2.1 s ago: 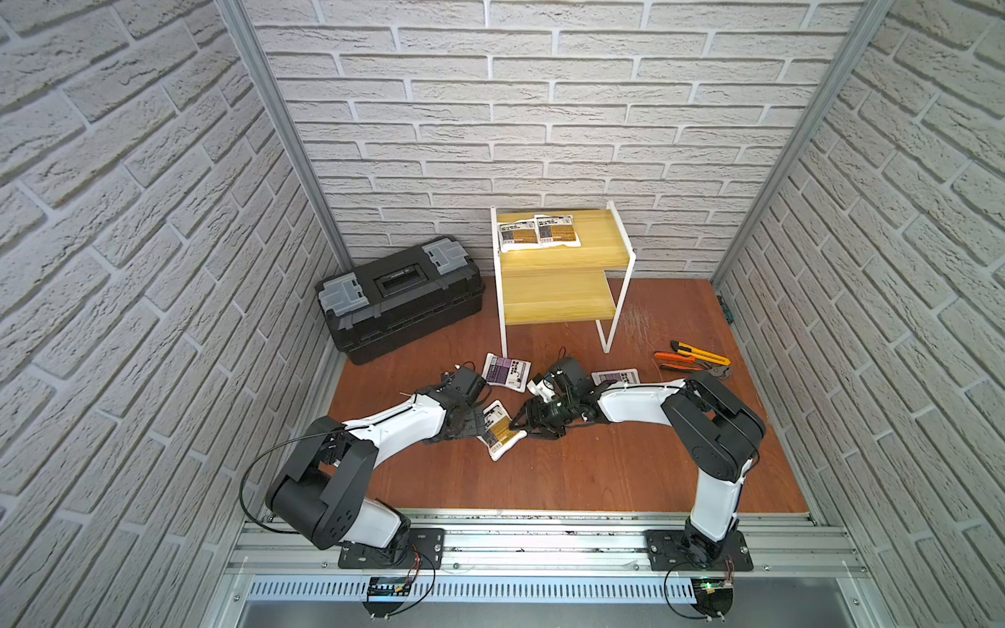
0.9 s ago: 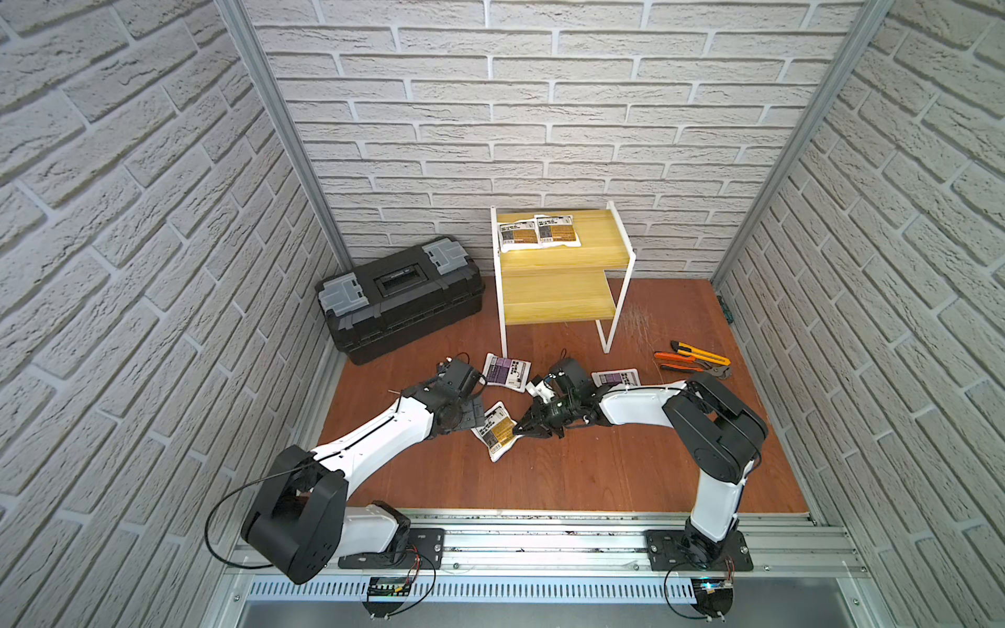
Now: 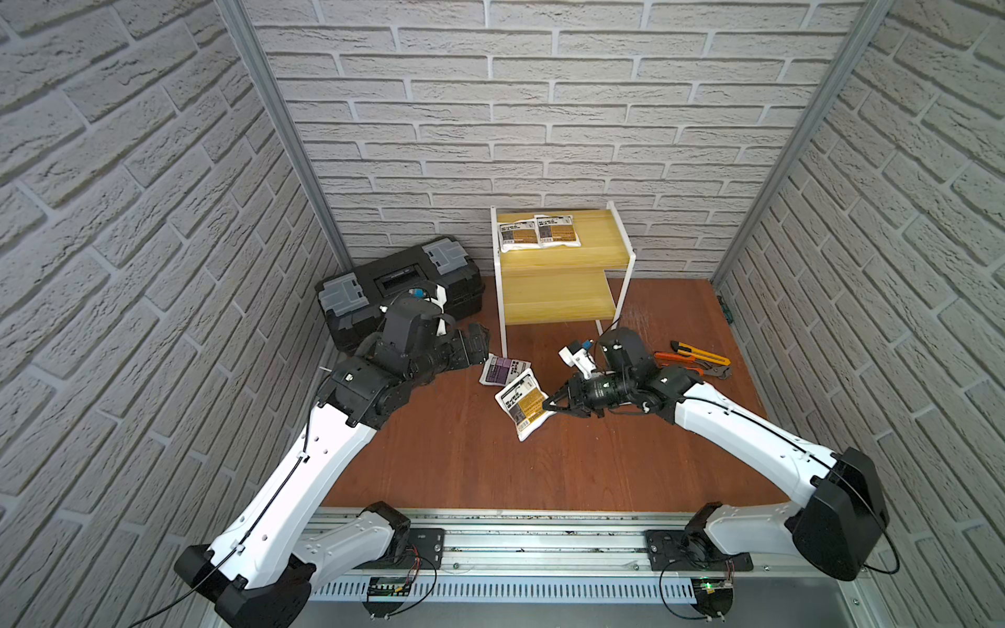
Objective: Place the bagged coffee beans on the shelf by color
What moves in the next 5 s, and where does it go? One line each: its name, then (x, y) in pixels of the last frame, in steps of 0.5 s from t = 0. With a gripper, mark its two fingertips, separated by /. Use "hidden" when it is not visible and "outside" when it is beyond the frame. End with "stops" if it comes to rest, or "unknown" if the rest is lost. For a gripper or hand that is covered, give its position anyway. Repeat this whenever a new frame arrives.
yellow coffee bag: (525, 403) (563, 333) (603, 270) (627, 218) (618, 211) (608, 215) (600, 223) stops
robot's left gripper: (446, 341)/(488, 333) (481, 309)/(522, 306) (514, 281)/(553, 281) (509, 260)/(548, 261) stops
robot's right gripper: (544, 406)/(546, 406) (588, 339)/(589, 340) (619, 283)/(620, 285) (644, 230)/(646, 232) (632, 223)/(634, 225) (623, 226)/(625, 227) (614, 229)/(617, 232) (612, 219)/(627, 230) (615, 211)/(632, 223) (595, 215)/(611, 225) (594, 211)/(609, 222)

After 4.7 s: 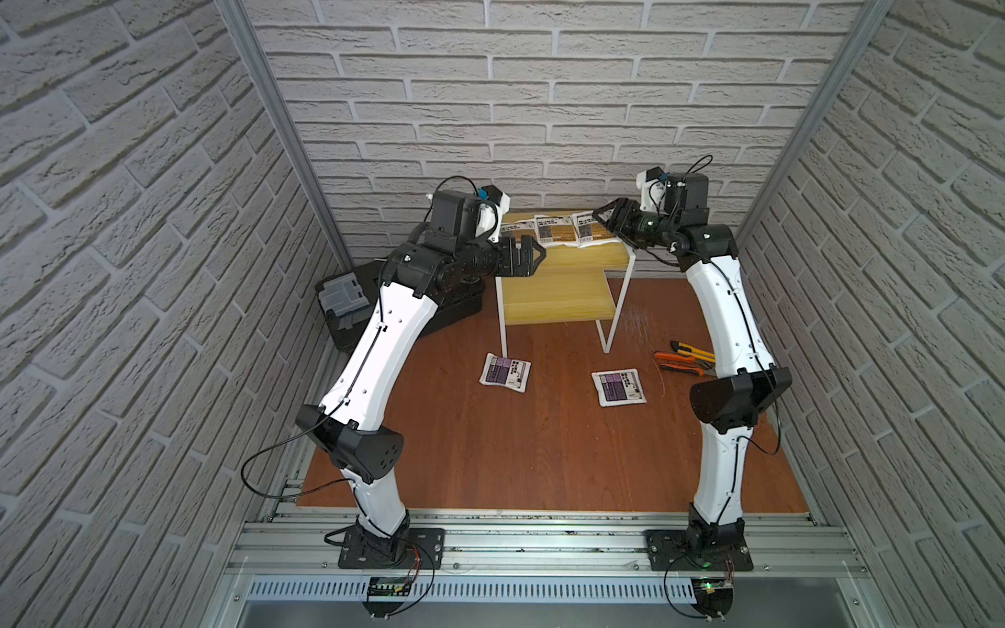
purple coffee bag: (619, 386) (619, 386) (619, 386) (619, 386) (619, 386) (619, 386) (619, 386) (619, 386) (612, 386) (591, 388) (585, 390)
robot's left gripper: (509, 255)/(547, 254) (509, 258)/(547, 257) (509, 263)/(547, 261) (505, 263)/(543, 262) (473, 292)/(515, 293) (467, 360)/(509, 364) (466, 382)/(508, 383) (470, 384)/(511, 383) (475, 386)/(516, 386) (482, 387)/(522, 389) (498, 380)/(536, 384)
robot's right gripper: (595, 213)/(610, 224) (588, 215)/(604, 224) (582, 223)/(600, 232) (596, 197)/(613, 206) (613, 252)/(629, 261) (628, 346)/(647, 357) (639, 378)/(660, 392) (637, 377)/(656, 389) (623, 379)/(641, 390) (590, 390)/(609, 398) (596, 398)/(616, 408)

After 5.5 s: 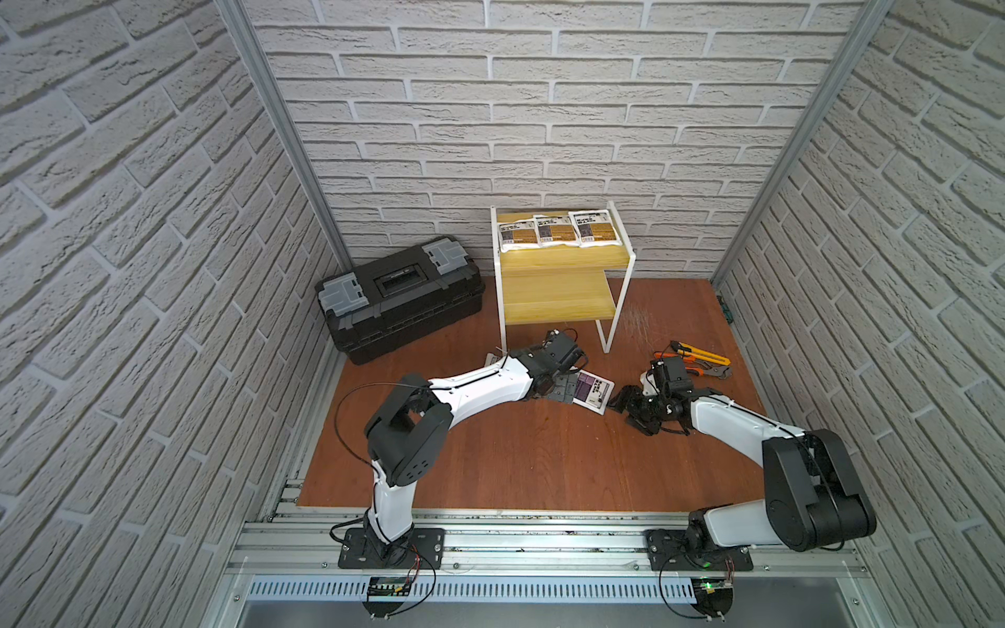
purple coffee bag: (589, 391) (589, 391) (590, 392) (592, 394) (587, 392) (590, 402) (597, 408) (590, 400) (559, 360) (551, 325) (538, 313)
robot's left gripper: (529, 380)/(566, 389) (533, 377)/(566, 392) (526, 378)/(558, 395) (528, 376)/(559, 393) (529, 377)/(561, 393) (527, 381)/(560, 398) (516, 372)/(556, 381) (494, 376)/(536, 379) (435, 352)/(476, 338) stops
robot's right gripper: (607, 406)/(625, 420) (612, 396)/(625, 413) (608, 393)/(620, 411) (601, 384)/(611, 401) (603, 393)/(605, 397) (609, 407)/(609, 408) (621, 404)/(622, 405) (608, 411)/(609, 411) (578, 357)/(578, 358) (567, 320)/(567, 321) (555, 309)/(556, 310)

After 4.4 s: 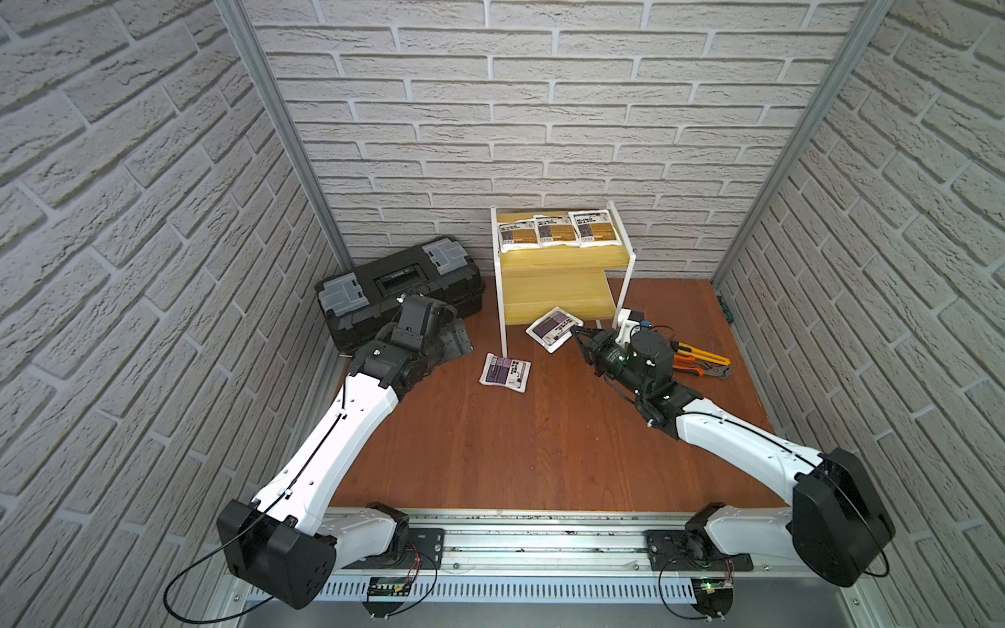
purple coffee bag: (554, 328) (541, 316) (532, 306) (530, 299) (523, 292) stops
robot's left gripper: (424, 350)/(464, 334) (429, 354)/(468, 338) (436, 352)/(474, 338) (440, 354)/(477, 339) (440, 356)/(477, 342) (440, 357)/(477, 343) (438, 357)/(476, 343) (430, 372)/(468, 357) (434, 388)/(471, 380) (448, 377)/(484, 376) (451, 380)/(487, 381)
robot's right gripper: (571, 329)/(571, 329) (560, 305)/(560, 306) (544, 316)/(544, 317) (542, 309)/(542, 310) (534, 305)/(535, 306) (533, 291)/(535, 307) (538, 300)/(543, 320) (552, 326)/(563, 344) (563, 374)/(581, 386) (557, 397)/(577, 404) (539, 394)/(556, 404)

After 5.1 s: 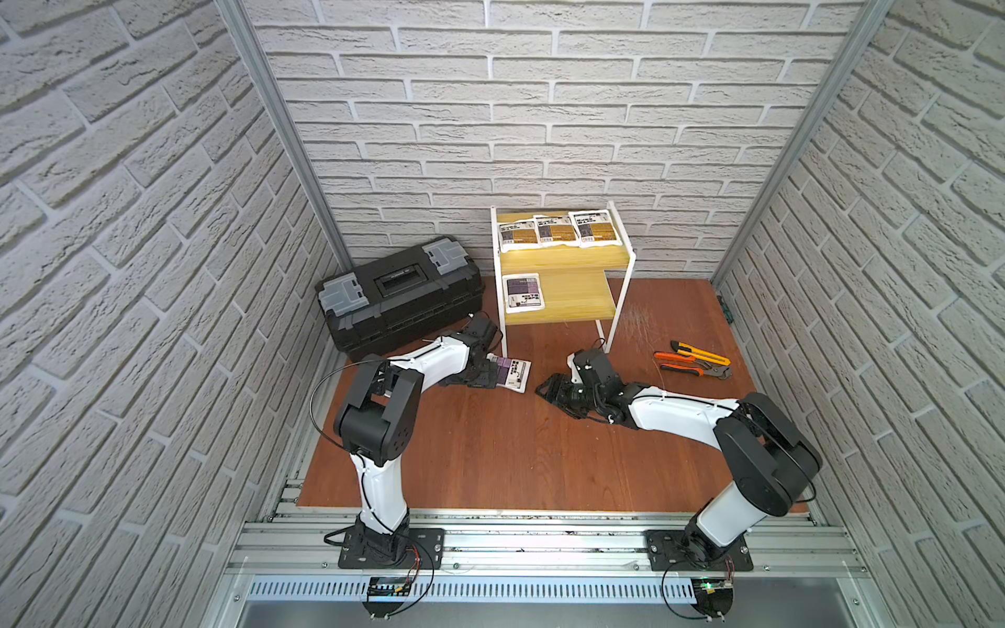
purple coffee bag: (506, 372) (507, 372) (507, 372) (508, 373) (516, 382) (538, 394) (557, 393) (567, 388) (570, 359) (573, 328) (578, 309)
robot's left gripper: (452, 380)/(487, 382) (453, 381)/(487, 382) (453, 381)/(488, 382) (454, 381)/(488, 382) (451, 390)/(487, 390) (448, 390)/(485, 385) (445, 393)/(482, 381) (454, 384)/(486, 363) (464, 367)/(490, 343) (470, 355)/(497, 332) (470, 355)/(499, 333)
robot's right gripper: (536, 390)/(553, 401) (526, 378)/(541, 390) (517, 363)/(528, 375) (520, 370)/(524, 375) (529, 382)/(529, 383) (550, 393)/(550, 394) (570, 396)/(571, 397) (581, 389)/(582, 390) (581, 353)/(581, 354) (586, 325)/(586, 326) (589, 313)/(589, 314)

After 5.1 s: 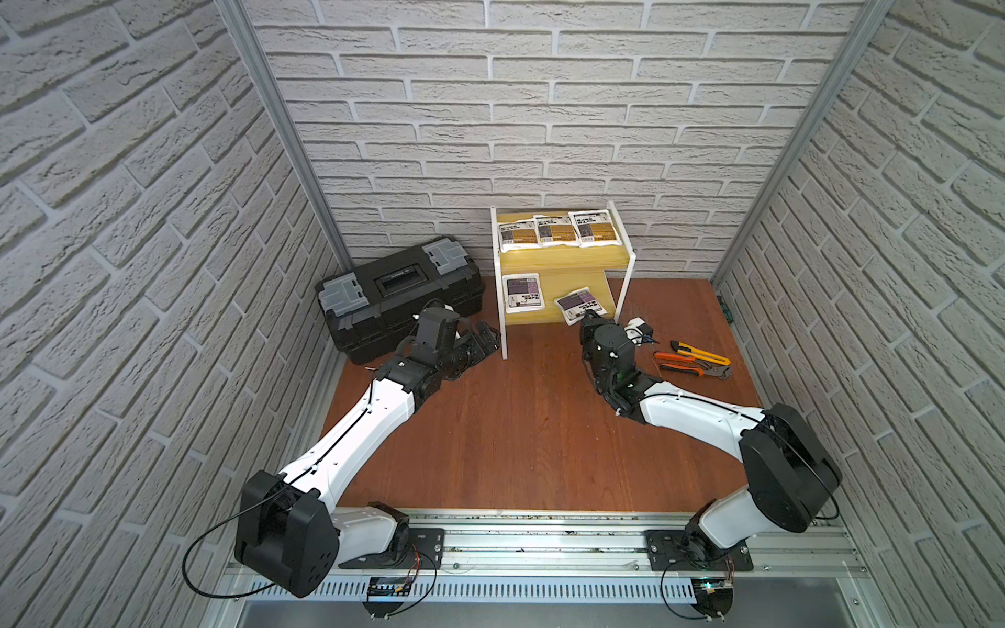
purple coffee bag: (579, 306) (573, 305) (570, 301) (564, 296) stops
robot's left gripper: (470, 355)/(499, 334) (470, 355)/(499, 334) (469, 355)/(498, 334) (471, 356)/(499, 335) (471, 355)/(499, 334) (471, 355)/(498, 334) (470, 355)/(498, 334) (467, 352)/(495, 331) (442, 339)/(478, 324) (397, 303)/(446, 302) (383, 323)/(428, 332)
robot's right gripper: (589, 311)/(589, 311) (580, 308)/(580, 309) (578, 311)/(578, 312) (572, 303)/(572, 306) (573, 294)/(573, 301) (569, 286)/(569, 301) (570, 286)/(569, 305) (573, 300)/(574, 320) (577, 336)/(592, 355) (657, 320)/(699, 335) (678, 319)/(726, 328)

